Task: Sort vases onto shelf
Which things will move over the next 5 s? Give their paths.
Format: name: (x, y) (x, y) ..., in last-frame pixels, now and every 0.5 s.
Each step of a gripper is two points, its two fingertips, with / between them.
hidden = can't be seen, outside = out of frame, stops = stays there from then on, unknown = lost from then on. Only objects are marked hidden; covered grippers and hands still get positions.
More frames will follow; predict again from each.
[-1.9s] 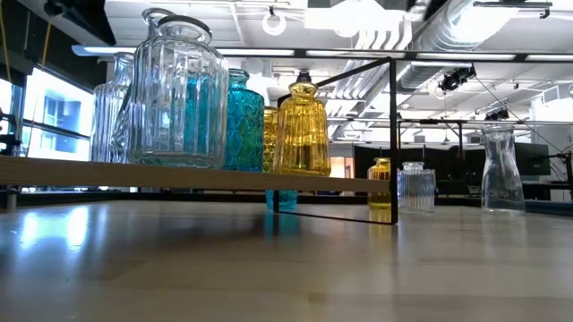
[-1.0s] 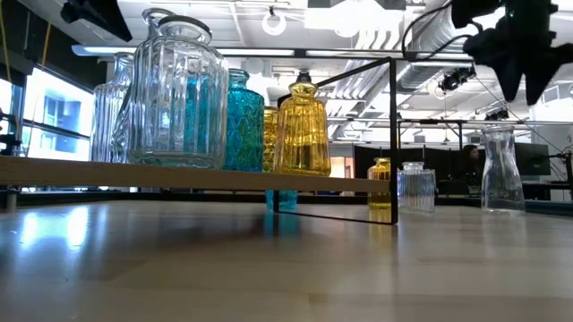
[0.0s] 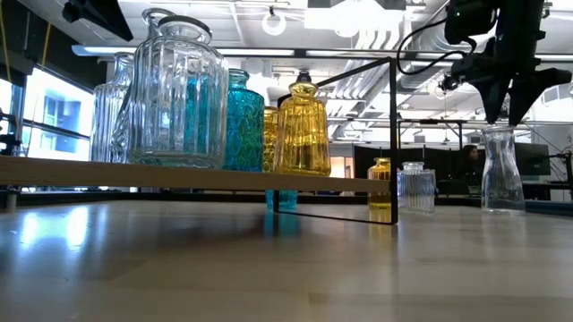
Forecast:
smooth clear glass carafe vase: (501, 170) (501, 170) (501, 170) (501, 170) (500, 171) (499, 171) (496, 171) (497, 170) (496, 169) (473, 124) (438, 48)
robot's left gripper: (130, 25)/(130, 25) (130, 25)/(130, 25) (130, 25)/(130, 25) (130, 25)/(130, 25) (130, 25)/(130, 25) (130, 25)/(130, 25) (130, 25)/(130, 25) (130, 25)/(130, 25) (130, 25)/(130, 25) (130, 19)/(130, 19) (124, 7)/(124, 7)
robot's right gripper: (491, 125)/(510, 127) (498, 127)/(518, 128) (493, 127)/(512, 128) (492, 135)/(511, 135) (500, 135)/(509, 135) (504, 135)/(505, 135) (493, 134)/(500, 135) (496, 161)/(512, 164) (493, 152)/(497, 153) (491, 137)/(492, 137) (458, 36)/(458, 36)

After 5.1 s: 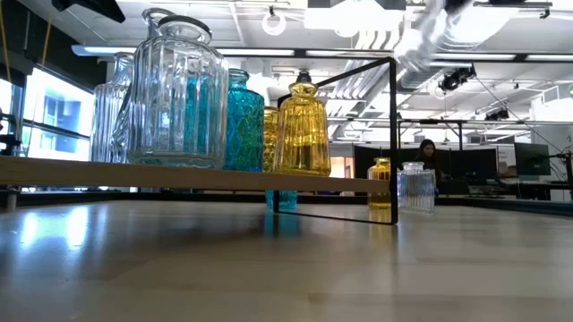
smooth clear glass carafe vase: (431, 33) hidden hidden hidden hidden hidden (14, 2) (18, 4) (28, 10) (38, 17) (48, 27)
robot's left gripper: (123, 6)/(123, 6) (123, 7)/(123, 6) (117, 11)/(117, 11) outside outside outside outside outside outside outside outside
robot's right gripper: (443, 11)/(443, 11) outside outside outside outside outside outside outside outside outside outside

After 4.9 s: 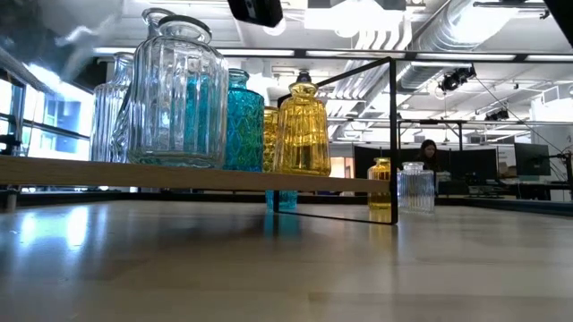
smooth clear glass carafe vase: (47, 22) (56, 46) (48, 43) (51, 45) (40, 54) (33, 54) stops
robot's right gripper: outside (133, 3)/(133, 3) outside outside outside outside outside outside outside outside outside

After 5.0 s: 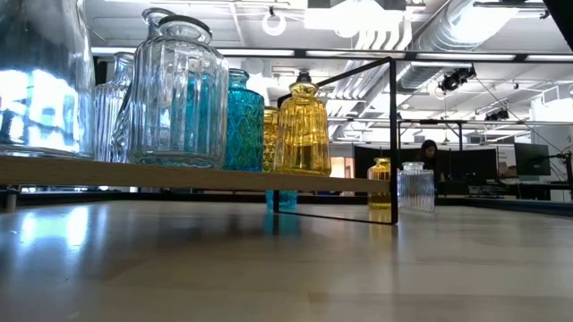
smooth clear glass carafe vase: (32, 54) (34, 57) (49, 68) (52, 70) (54, 72) (56, 73) (56, 73) (47, 76) (43, 80) (45, 82) (47, 84)

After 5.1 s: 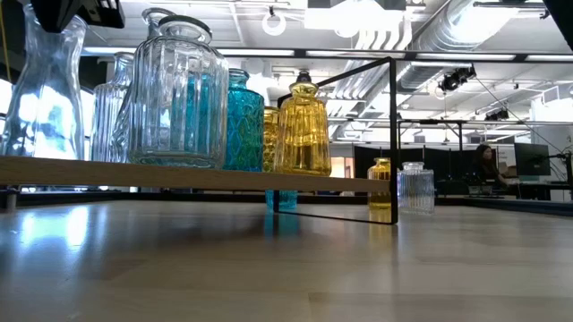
robot's left gripper: (44, 1)/(44, 1) (38, 4)/(38, 4) outside outside outside outside (83, 19)/(83, 19) (82, 1)/(82, 1) (82, 1)/(82, 1) (84, 2)/(84, 2) (90, 5)/(90, 5)
robot's right gripper: outside outside outside outside (304, 36)/(308, 38) (298, 46)/(302, 50) outside/(254, 4) outside outside outside outside

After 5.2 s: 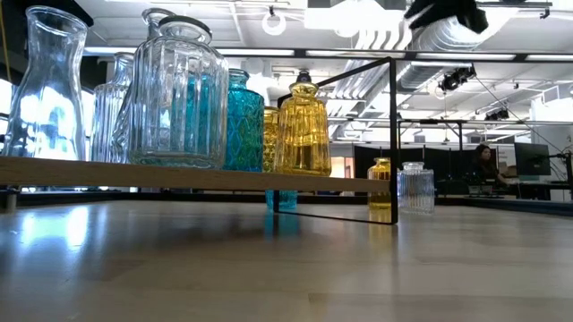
wide ribbed clear glass vase: (179, 94) (179, 94) (179, 94) (179, 94) (179, 94) (179, 94) (179, 94) (179, 94) (174, 94) (160, 94) (147, 95)
robot's left gripper: (90, 5)/(90, 5) (90, 5)/(90, 5) (90, 5)/(90, 5) (89, 5)/(89, 5) (90, 6)/(90, 6) (85, 3)/(85, 3) outside outside stops
robot's right gripper: (404, 21)/(408, 28) (410, 91)/(416, 97) (412, 116)/(419, 119) (406, 48)/(414, 54) outside outside outside (246, 45)/(246, 45) (241, 96)/(241, 96) (198, 79)/(198, 79) (215, 103)/(215, 103)

